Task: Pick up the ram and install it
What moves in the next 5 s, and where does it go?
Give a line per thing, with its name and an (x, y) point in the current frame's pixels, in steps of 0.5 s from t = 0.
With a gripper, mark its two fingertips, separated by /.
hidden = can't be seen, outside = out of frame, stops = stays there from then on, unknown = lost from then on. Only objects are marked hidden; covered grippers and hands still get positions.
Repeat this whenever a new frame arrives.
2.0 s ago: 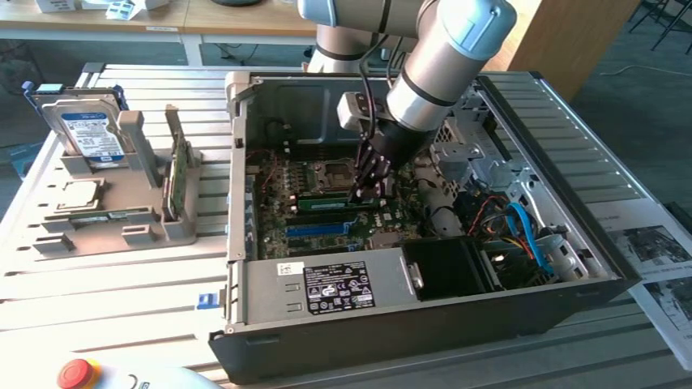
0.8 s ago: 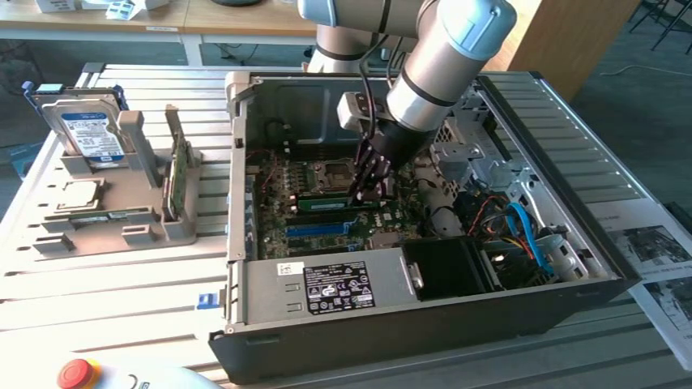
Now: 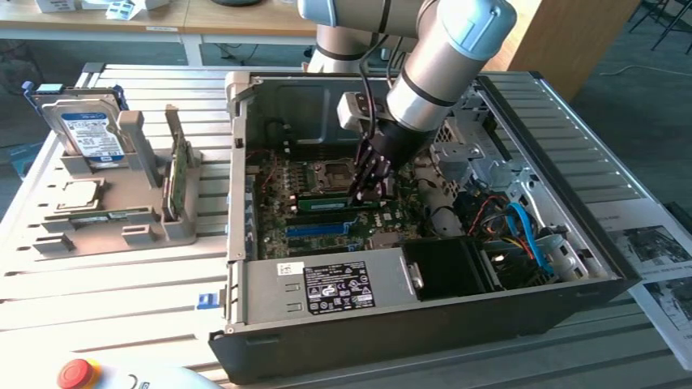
gripper: (352, 197)/(354, 205) (352, 197)/(354, 205) (353, 195)/(354, 203) (354, 191)/(355, 199) (354, 188)/(356, 196) (355, 184)/(357, 192) (356, 180)/(357, 188) (356, 177)/(358, 185) (357, 174)/(359, 182) stops

